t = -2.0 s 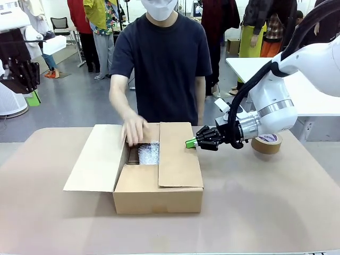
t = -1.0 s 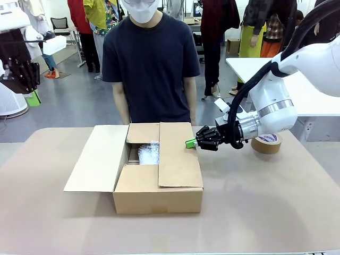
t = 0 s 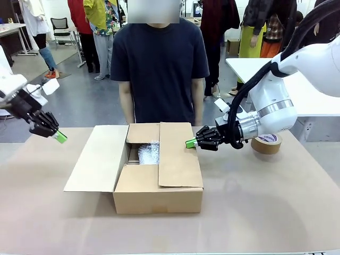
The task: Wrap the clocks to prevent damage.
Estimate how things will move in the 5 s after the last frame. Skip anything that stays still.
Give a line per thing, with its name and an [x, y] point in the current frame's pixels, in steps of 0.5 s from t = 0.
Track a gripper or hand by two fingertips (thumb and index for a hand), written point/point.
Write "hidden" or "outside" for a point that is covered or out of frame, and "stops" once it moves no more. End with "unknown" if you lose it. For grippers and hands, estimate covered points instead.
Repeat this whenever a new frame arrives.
cardboard box: [146, 167] [146, 167] [146, 167] [146, 167] [146, 167] [146, 166] [148, 165] [155, 166] [157, 167] stops
brown tape roll: [266, 142] [266, 142] [266, 142] [266, 142] [266, 142] [266, 142] [266, 142] [266, 142] [266, 142] [266, 142] [259, 138]
robot's left gripper: [64, 141]/[64, 141] [67, 142]/[67, 142] [69, 146]/[69, 146] [78, 156]/[78, 155] [89, 162]/[89, 162] [92, 148]/[92, 148] [104, 141]/[104, 141] [120, 134]/[120, 134] [136, 139]/[136, 139] [138, 147]/[138, 147] [133, 147]/[133, 147]

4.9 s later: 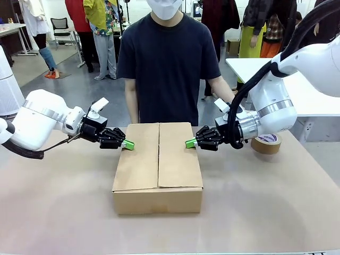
brown tape roll: [266, 142] [232, 122] [198, 101] [183, 95] [174, 98] [166, 109] [162, 128] [162, 134] [159, 140] [155, 143] [156, 144]
hand on the left: outside outside [181, 82]/[181, 90] [176, 83]/[180, 82] [162, 86]/[165, 85] [156, 99]/[159, 99] [160, 129]/[163, 134] [157, 151]/[160, 157] [158, 176]/[162, 184] [161, 188]/[163, 198] [166, 187]/[161, 197]
hand on the right: [248, 125]/[255, 130] [223, 108]/[227, 113] [198, 92]/[199, 96] [184, 86]/[186, 90] [174, 89]/[177, 93] [165, 98]/[168, 103] [161, 110]/[170, 122] [162, 119]/[171, 130] [161, 132]/[170, 140] [158, 140]/[167, 146] [159, 141]/[168, 148]

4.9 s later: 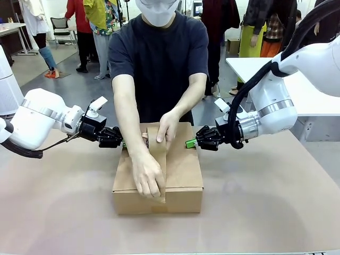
brown tape roll: [156, 144] [157, 145] [156, 133] [155, 122] [154, 115] [154, 113] [157, 120] [158, 123] [158, 124] [159, 120] [160, 115]
hand on the left: [163, 187]/[159, 196] [177, 185]/[166, 201] [177, 185]/[166, 203] [177, 185]/[166, 203] [177, 185]/[166, 203] [177, 185]/[166, 203] [179, 184]/[164, 203] [180, 186]/[166, 212] [183, 174]/[178, 195] [176, 148]/[178, 163] [167, 121]/[174, 129]
hand on the right: [159, 141]/[168, 148] [160, 141]/[168, 149] [156, 119]/[163, 130] [154, 105]/[160, 116] [153, 99]/[159, 109] [153, 98]/[159, 107] [157, 111]/[163, 117] [158, 116]/[165, 121] [158, 116]/[165, 122] [159, 114]/[165, 120] [160, 110]/[165, 117]

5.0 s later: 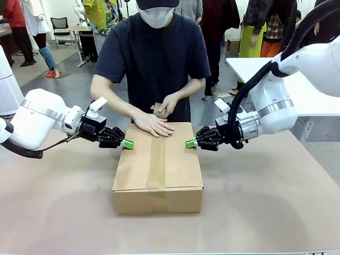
cardboard box: [158, 168] [158, 168] [158, 168] [158, 168] [158, 168] [158, 168] [158, 168] [158, 164] [166, 140] [205, 109] [239, 84]
brown tape roll: [160, 115] [252, 126] [271, 135] stops
hand on the left: [167, 121]/[174, 129] [169, 124]/[175, 128] [168, 124]/[175, 128] outside outside [134, 118]/[132, 122] [131, 114]/[128, 123] [135, 118]/[126, 132] [143, 102]/[136, 113] [173, 87]/[175, 96] [207, 76]/[217, 84]
hand on the right: [160, 110]/[165, 117] [245, 116]/[254, 121] [262, 126]/[271, 127] outside outside [190, 110]/[193, 114] [191, 118]/[200, 130] [187, 118]/[195, 132] [188, 103]/[197, 113] [206, 82]/[215, 89] [220, 67]/[229, 71]
robot's left gripper: [133, 146]/[133, 146] [133, 146]/[133, 146] [133, 146]/[133, 146] [133, 146]/[133, 146] [128, 142]/[128, 142] [89, 120]/[89, 119] [64, 106]/[64, 106] [64, 106]/[64, 106] [64, 106]/[64, 106] [64, 106]/[64, 106] [59, 107]/[65, 102]
robot's right gripper: [186, 145]/[186, 145] [186, 145]/[186, 145] [186, 145]/[186, 145] [186, 145]/[186, 145] [188, 140]/[188, 140] [216, 119]/[216, 119] [238, 97]/[238, 98] [238, 97]/[238, 97] [238, 96]/[238, 97] [238, 94]/[239, 98] [241, 111]/[243, 122]

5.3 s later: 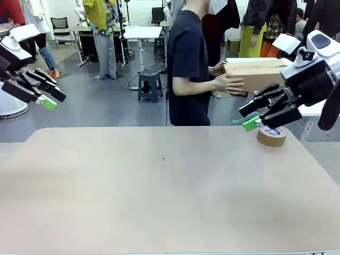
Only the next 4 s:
cardboard box: [257, 75] [274, 79] [290, 83] [297, 85] [300, 85] stops
hand on the left: [229, 74]/[243, 80] [256, 78]/[268, 82] [271, 82]/[284, 87] [277, 84]/[290, 90] [279, 83]/[292, 91] stops
hand on the right: [225, 63]/[234, 66] outside [262, 69]/[270, 73] [264, 70]/[272, 75] stops
robot's left gripper: [52, 108]/[65, 98] [50, 109]/[65, 98] [51, 107]/[64, 96] [50, 96]/[62, 86] [38, 91]/[50, 83] [33, 95]/[44, 86] stops
robot's right gripper: [242, 112]/[246, 128] [250, 102]/[251, 118] [253, 99]/[252, 114] [262, 86]/[262, 96] [285, 83]/[290, 93] [287, 92]/[292, 101] stops

